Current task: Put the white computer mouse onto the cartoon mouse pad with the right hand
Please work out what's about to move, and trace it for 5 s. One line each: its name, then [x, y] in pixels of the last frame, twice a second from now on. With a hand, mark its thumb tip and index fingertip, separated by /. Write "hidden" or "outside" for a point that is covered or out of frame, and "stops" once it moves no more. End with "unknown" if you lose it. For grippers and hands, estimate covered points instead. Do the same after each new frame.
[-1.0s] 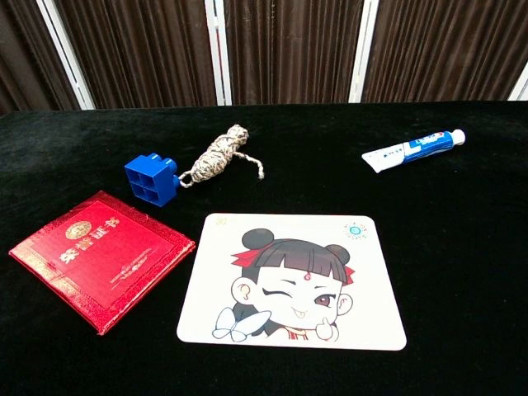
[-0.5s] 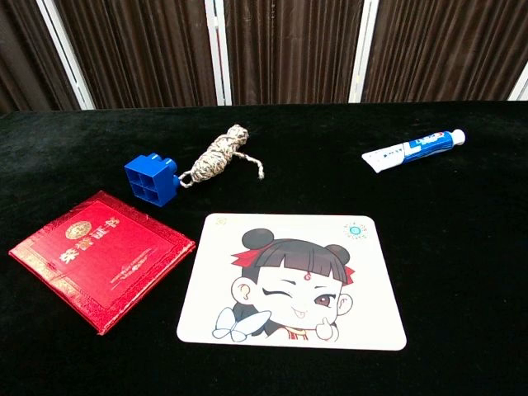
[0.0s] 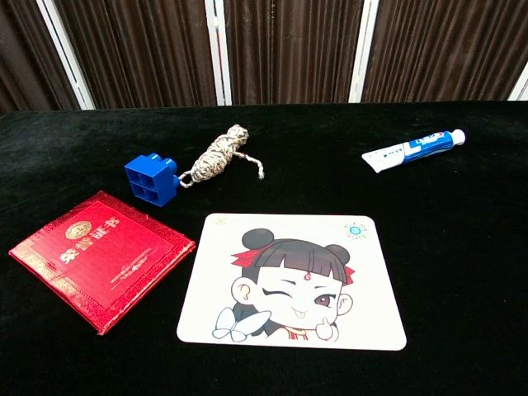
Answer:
white computer mouse: hidden hidden hidden hidden hidden hidden hidden [524, 216] [479, 182] [369, 202] [311, 244]
white and black robot hand: outside outside outside outside outside outside outside outside [490, 204]/[458, 167] [383, 224]/[347, 191] [329, 266]/[289, 235]

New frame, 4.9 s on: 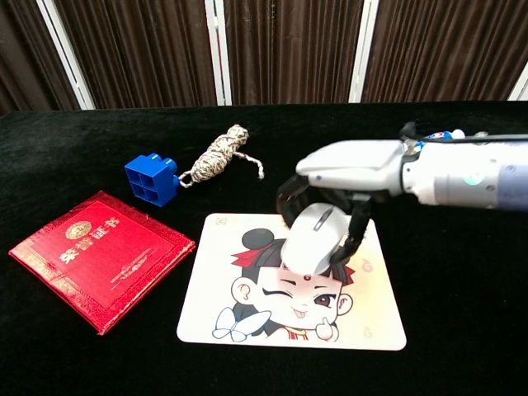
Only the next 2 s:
white computer mouse: [315, 238] [294, 264] [287, 273] [283, 278] [282, 279]
white and black robot hand: [332, 261]/[293, 229] [313, 285]/[271, 256] [309, 293]/[260, 258] [317, 278]/[255, 233] [378, 230]/[317, 169]

